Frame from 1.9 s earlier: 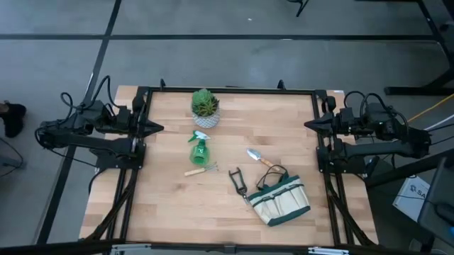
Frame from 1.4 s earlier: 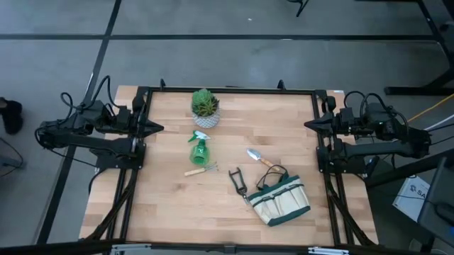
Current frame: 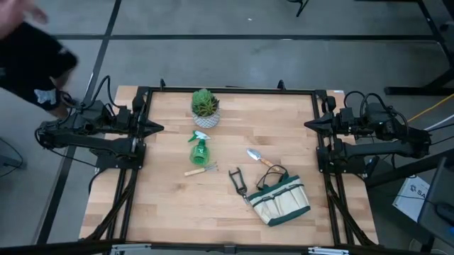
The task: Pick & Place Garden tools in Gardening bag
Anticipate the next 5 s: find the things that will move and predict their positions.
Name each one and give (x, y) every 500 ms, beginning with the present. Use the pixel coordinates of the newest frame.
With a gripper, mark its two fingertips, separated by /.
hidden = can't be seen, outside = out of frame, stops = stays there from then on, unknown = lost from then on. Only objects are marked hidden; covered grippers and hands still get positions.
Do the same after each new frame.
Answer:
robot's right gripper: (303, 125)/(303, 124) (303, 125)/(303, 124) (303, 125)/(303, 124) (304, 124)/(304, 124) (301, 149)/(301, 148) (291, 162)/(291, 162) (287, 169)/(287, 169) (287, 179)/(287, 179) (286, 180)/(286, 179) (278, 173)/(278, 171) (274, 169)/(274, 163)

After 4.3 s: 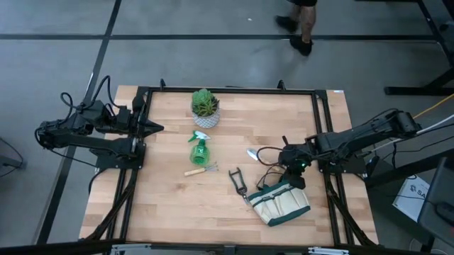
green and cream gardening bag: (279, 200) (279, 200) (279, 200) (279, 200) (277, 199) (265, 186) (260, 177) (255, 169) (255, 169) (255, 171) (255, 176)
robot's left gripper: (165, 128)/(165, 128) (165, 128)/(165, 128) (165, 128)/(165, 128) (165, 128)/(165, 128) (165, 128)/(165, 128) (165, 128)/(165, 128) (165, 128)/(165, 128) (165, 128)/(165, 128) (164, 124)/(164, 124) (193, 126)/(193, 126) (218, 127)/(218, 127)
robot's right gripper: (284, 178)/(284, 177) (275, 172)/(275, 168) (274, 167)/(274, 162) (273, 166)/(273, 161) (271, 164)/(271, 164) (266, 153)/(266, 153) (264, 145)/(264, 145) (262, 142)/(262, 142) (262, 143)/(262, 143) (260, 146)/(260, 146) (257, 156)/(257, 156)

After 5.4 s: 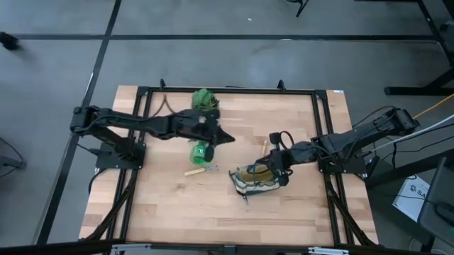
green and cream gardening bag: (255, 178) (255, 179) (259, 184) (263, 186) (265, 186) (264, 186) (264, 186) (263, 187) stops
robot's left gripper: (235, 140)/(235, 140) (244, 163)/(243, 165) (245, 173)/(243, 178) (244, 181)/(242, 186) (244, 186)/(241, 191) (245, 182)/(243, 187) (245, 182)/(243, 187) (246, 179)/(244, 184) (251, 176)/(250, 181) (255, 177)/(255, 183) (253, 178)/(253, 183)
robot's right gripper: (257, 162)/(257, 162) (257, 162)/(257, 162) (259, 171)/(259, 170) (265, 190)/(262, 184) (273, 203)/(268, 196) (282, 191)/(279, 184) (285, 180)/(284, 174) (283, 180)/(283, 174) (281, 177)/(281, 177) stops

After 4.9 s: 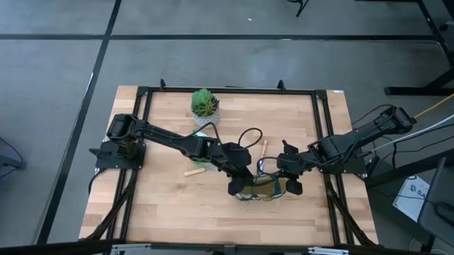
green and cream gardening bag: (260, 187) (259, 188) (258, 190) (260, 191) (259, 191) (256, 175) (254, 149) (248, 143) (239, 142) (233, 138) (230, 132)
robot's left gripper: (253, 178)/(253, 184) (257, 186)/(256, 192) (257, 210)/(253, 215) (252, 213)/(249, 216) (234, 187)/(233, 188) (218, 161)/(217, 162) (214, 138)/(214, 139) (223, 140)/(223, 142) (229, 148)/(229, 151) (232, 145)/(231, 148) (223, 121)/(223, 123)
robot's right gripper: (278, 176)/(278, 176) (277, 174)/(277, 174) (275, 171)/(275, 171) (273, 172)/(273, 172) (271, 173)/(271, 173) (261, 161)/(261, 161) (261, 129)/(261, 129) (251, 126)/(251, 126) (240, 123)/(240, 123) (236, 118)/(236, 118) (235, 117)/(235, 116)

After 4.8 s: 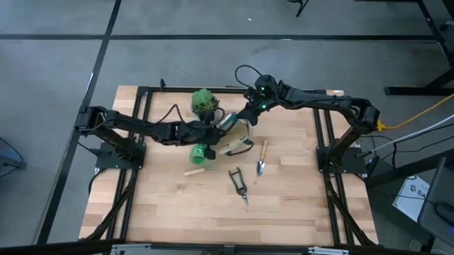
green and cream gardening bag: (231, 134) (229, 128) (231, 126) stops
robot's left gripper: (226, 131)/(226, 133) (220, 115)/(221, 116) (221, 116)/(221, 117) (219, 112)/(219, 112) (199, 117)/(199, 118) (196, 130)/(196, 131) (196, 142)/(196, 143) (201, 155)/(201, 156) (202, 160)/(201, 161) (197, 154)/(197, 159) (193, 174)/(193, 180)
robot's right gripper: (236, 117)/(236, 117) (235, 119)/(235, 117) (236, 112)/(238, 109) (250, 114)/(250, 109) (260, 127)/(260, 122) (263, 152)/(263, 146) (265, 164)/(265, 157) (267, 173)/(266, 166) (265, 168)/(264, 161) stops

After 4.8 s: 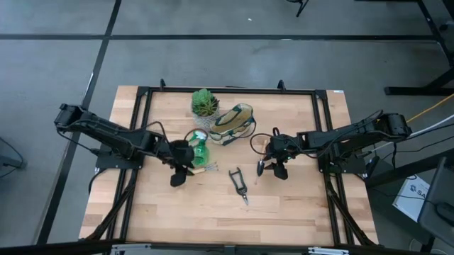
wooden-handled hand rake: (201, 170) (201, 170) (201, 170) (201, 170) (201, 171) (204, 165) (208, 158) (213, 150) (219, 143) (225, 137) (229, 127)
robot's left gripper: (194, 169)/(194, 175) (191, 173)/(192, 179) (189, 170)/(191, 177) (189, 171)/(190, 175) (189, 173)/(189, 175) (194, 163)/(194, 166) (199, 158)/(199, 161) (204, 150)/(204, 153) (207, 143)/(207, 146) (211, 137)/(212, 140) (222, 129)/(223, 132)
robot's right gripper: (265, 168)/(264, 161) (264, 166)/(264, 158) (264, 167)/(264, 159) (264, 167)/(264, 160) (264, 167)/(264, 160) (264, 168)/(264, 160) (272, 165)/(269, 156) (280, 155)/(278, 145) stops

